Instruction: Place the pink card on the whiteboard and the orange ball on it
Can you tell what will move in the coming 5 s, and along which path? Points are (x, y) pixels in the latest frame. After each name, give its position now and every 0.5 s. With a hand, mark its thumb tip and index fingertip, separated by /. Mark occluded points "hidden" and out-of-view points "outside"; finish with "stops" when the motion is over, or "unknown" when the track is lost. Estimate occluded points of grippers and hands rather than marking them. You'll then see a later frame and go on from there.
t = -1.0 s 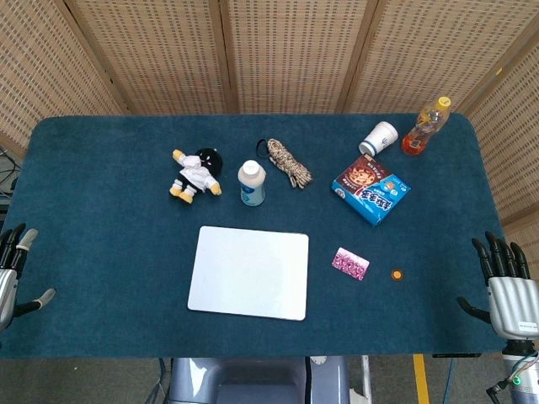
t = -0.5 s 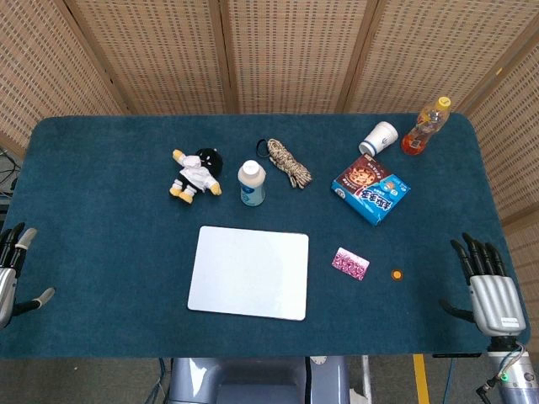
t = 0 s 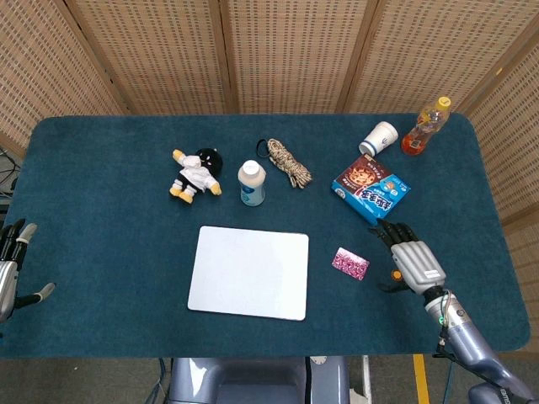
pink patterned card: (350, 263) (350, 263) (350, 263) (350, 263) (350, 263) (350, 263) (333, 261) (292, 254) (268, 264) stops
left robot hand: (54, 284)/(35, 225) (57, 283)/(40, 224) (59, 283)/(42, 224) (59, 284)/(43, 224) (61, 284)/(45, 224) (61, 284)/(45, 224) (61, 284)/(45, 224) (60, 283)/(44, 223) (60, 282)/(44, 222) (65, 284)/(51, 224) (73, 285)/(63, 225)
right robot hand: (378, 286)/(369, 229) (362, 281)/(357, 234) (353, 279)/(351, 239) (350, 279)/(350, 241) (350, 278)/(351, 245) (350, 277)/(353, 248) (338, 274)/(337, 243) (297, 265)/(292, 237) (282, 276)/(270, 234) (318, 270)/(305, 228) (386, 280)/(379, 247)

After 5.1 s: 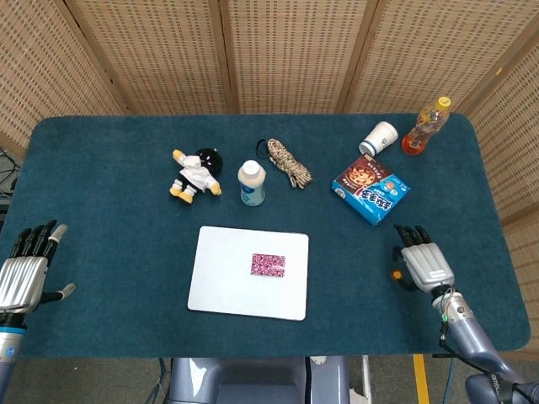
small orange ball: (397, 274) (397, 274) (397, 274) (397, 274) (397, 275) (390, 273) (347, 259) (286, 258) (269, 260) (266, 263) (267, 264)
left robot hand: (74, 285)/(66, 226) (72, 284)/(62, 225) (72, 284)/(63, 225) (73, 284)/(63, 225) (73, 284)/(64, 225) (74, 284)/(64, 225) (71, 283)/(59, 224) (67, 282)/(54, 223) stops
right robot hand: (399, 282)/(394, 251) (403, 289)/(400, 262) (399, 284)/(395, 261) (398, 283)/(395, 264) (397, 283)/(394, 265) (391, 280)/(388, 263) (349, 266)/(345, 248) (289, 265)/(281, 245) (272, 268)/(263, 247) (274, 273)/(261, 246) (281, 274)/(264, 235)

